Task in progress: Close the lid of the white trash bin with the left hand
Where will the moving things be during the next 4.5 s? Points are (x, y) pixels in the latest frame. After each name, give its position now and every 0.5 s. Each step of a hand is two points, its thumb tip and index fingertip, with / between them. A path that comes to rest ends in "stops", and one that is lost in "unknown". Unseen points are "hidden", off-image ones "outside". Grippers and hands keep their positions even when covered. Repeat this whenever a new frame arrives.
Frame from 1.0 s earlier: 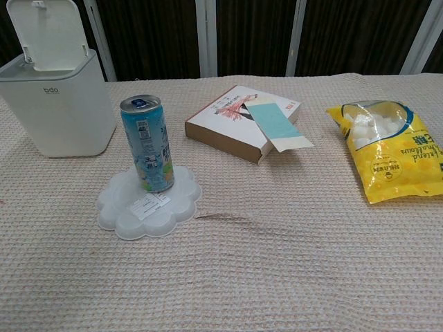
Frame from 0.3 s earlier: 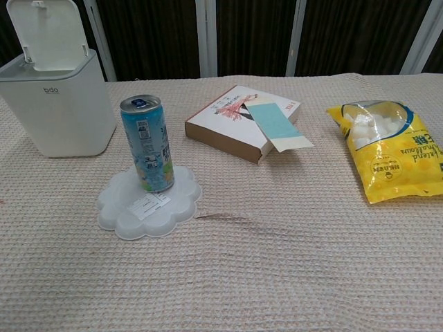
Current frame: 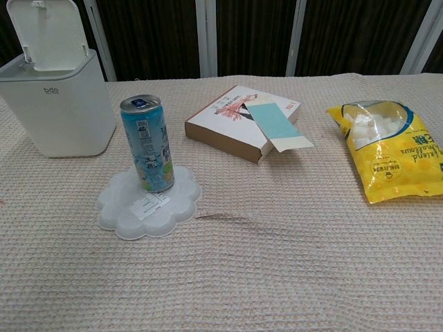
white trash bin lid: (50, 34) (50, 34) (50, 34) (50, 34) (50, 34) (44, 34) (40, 50) (47, 61) (47, 65) (47, 65)
left robot hand: outside outside outside outside (19, 11)/(42, 3) (2, 12)/(24, 10) (0, 44)/(28, 43) (2, 67)/(41, 60) (3, 75)/(45, 67) (3, 76)/(44, 68)

